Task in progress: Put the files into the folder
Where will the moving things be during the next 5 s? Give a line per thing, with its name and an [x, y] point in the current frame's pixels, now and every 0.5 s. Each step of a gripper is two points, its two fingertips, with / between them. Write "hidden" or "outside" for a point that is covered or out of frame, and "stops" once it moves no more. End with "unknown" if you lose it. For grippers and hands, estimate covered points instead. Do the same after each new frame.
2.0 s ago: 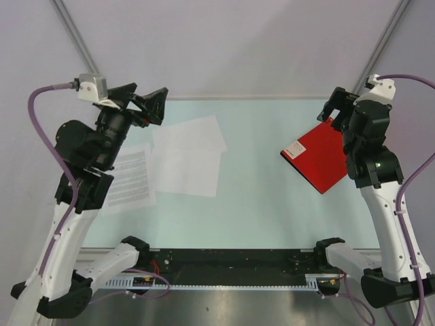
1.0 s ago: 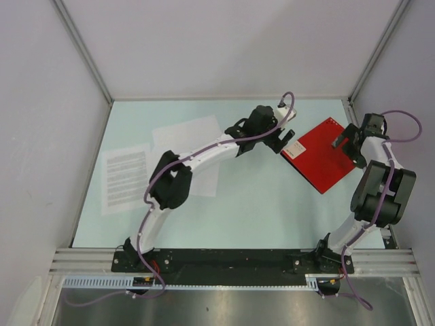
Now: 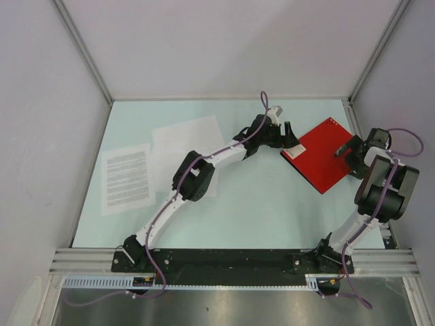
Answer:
red folder with black interior: [321, 156] [314, 156] [306, 156] [301, 156] [302, 154] [304, 147] [311, 152] [323, 162] [318, 162] [305, 156] [303, 154]
robot's left gripper: [285, 142]/[299, 143] [279, 153]/[289, 153] [256, 150]/[273, 162] [270, 166]/[272, 181] [271, 165]/[271, 169] [275, 163]/[275, 163] [274, 168]/[274, 168] [269, 166]/[281, 180] [251, 155]/[265, 164] [241, 152]/[256, 159] [284, 147]/[294, 149]
robot's right gripper: [335, 157]/[350, 172] [324, 153]/[339, 166] [312, 164]/[327, 177] [319, 159]/[335, 174] [320, 159]/[334, 174] [324, 157]/[336, 174] [309, 155]/[312, 159] [326, 166]/[326, 166] [283, 132]/[299, 138] [252, 119]/[269, 125] [302, 125]/[314, 135]

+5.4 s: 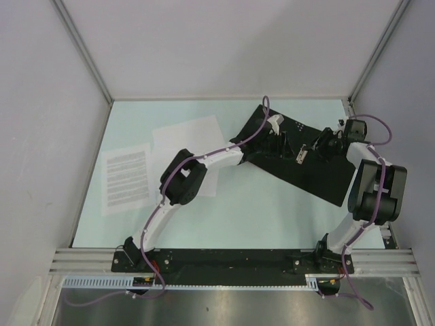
robot's left gripper: [285, 155]/[295, 156] [281, 164]/[286, 164] stops
robot's right gripper: [303, 148]/[309, 154] [302, 156]/[304, 159] [299, 157]/[301, 159] [298, 158]/[299, 159] [299, 160]/[299, 160] [300, 161]/[300, 161] [302, 162]/[302, 162] [301, 156]/[305, 159] [298, 157]/[301, 160] stops

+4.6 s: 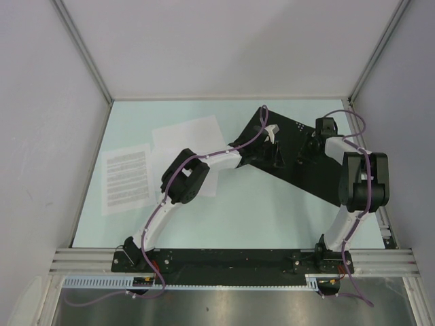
robot's left gripper: [279, 165]/[284, 166] [281, 166]/[288, 167] [286, 169]/[290, 169] [286, 169]/[290, 169] [285, 168]/[289, 168] [284, 168]/[289, 168] [284, 168]/[288, 168] [284, 168]/[288, 168] [283, 168]/[287, 168] [287, 170]/[292, 170] [287, 170]/[291, 170]

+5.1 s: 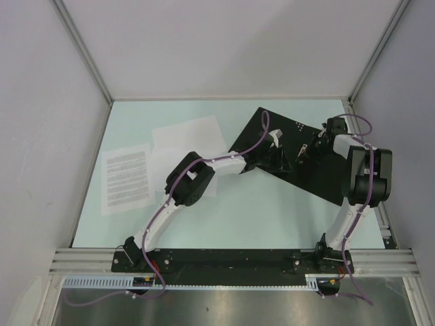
red folder with black interior: [302, 154] [303, 155] [305, 157] [309, 160] [309, 160] [309, 160] [309, 160] stops
robot's left gripper: [287, 170]/[291, 170] [286, 168]/[290, 168] [287, 169]/[288, 169] [285, 166]/[285, 166] [291, 169]/[294, 168] [295, 170]/[296, 170] [294, 170]/[295, 169] [292, 169]/[293, 169] [295, 166]/[296, 166] [293, 166]/[293, 166] [292, 168]/[294, 167]
robot's right gripper: [299, 160]/[299, 160] [301, 162]/[301, 162] [303, 162]/[303, 162] [318, 169]/[318, 169] [310, 156]/[316, 160] [304, 160]/[308, 162] [304, 162]/[304, 162] [306, 163]/[306, 163] [307, 163]/[307, 163] [311, 162]/[311, 162] [309, 150]/[314, 154]

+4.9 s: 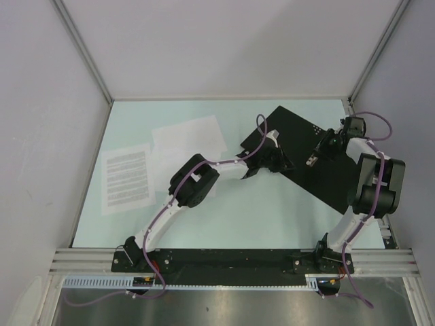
robot's left gripper: [292, 167]/[294, 167] [293, 169]/[298, 168] [287, 169]/[295, 171] [231, 162]/[243, 162] [158, 167]/[173, 153] [116, 184]/[126, 164] [117, 192]/[127, 173] [119, 193]/[129, 173] [120, 193]/[129, 173] [120, 193]/[130, 173] [123, 191]/[131, 172]
robot's right gripper: [310, 151]/[314, 154] [305, 141]/[314, 150] [316, 131]/[325, 140] [313, 124]/[328, 133] [214, 139]/[232, 139] [152, 168]/[168, 166] [147, 168]/[163, 167] [143, 169]/[156, 170] [138, 172]/[150, 174] [136, 176]/[149, 177] [144, 176]/[155, 180]

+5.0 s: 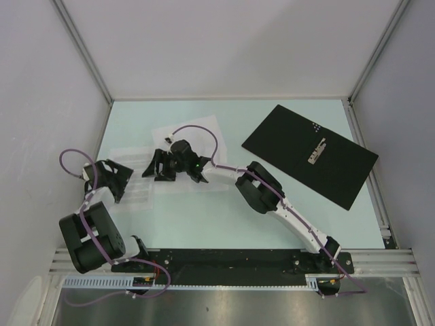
printed paper sheet: [128, 179] [127, 178] [129, 179] [129, 179] [142, 183] [167, 191] [205, 202] [231, 208] [241, 206] [238, 206] [242, 205]
robot's left gripper: [123, 191]/[132, 172] [127, 194]/[135, 175] [128, 193]/[136, 174] [128, 193]/[136, 174] [128, 194]/[137, 176] [132, 147]/[153, 136] [146, 145]/[168, 138] [171, 154]/[190, 152] [214, 161]/[225, 168] [232, 181]/[237, 190] [236, 183]/[236, 183]
robot's right gripper: [144, 176]/[155, 179] [144, 175]/[152, 178] [148, 179]/[162, 181] [143, 195]/[155, 197] [151, 197]/[152, 197] [184, 191]/[184, 191] [237, 193]/[237, 193] [264, 189]/[264, 189] [269, 183]/[269, 183] [267, 184]/[267, 184] [271, 167]/[287, 149]

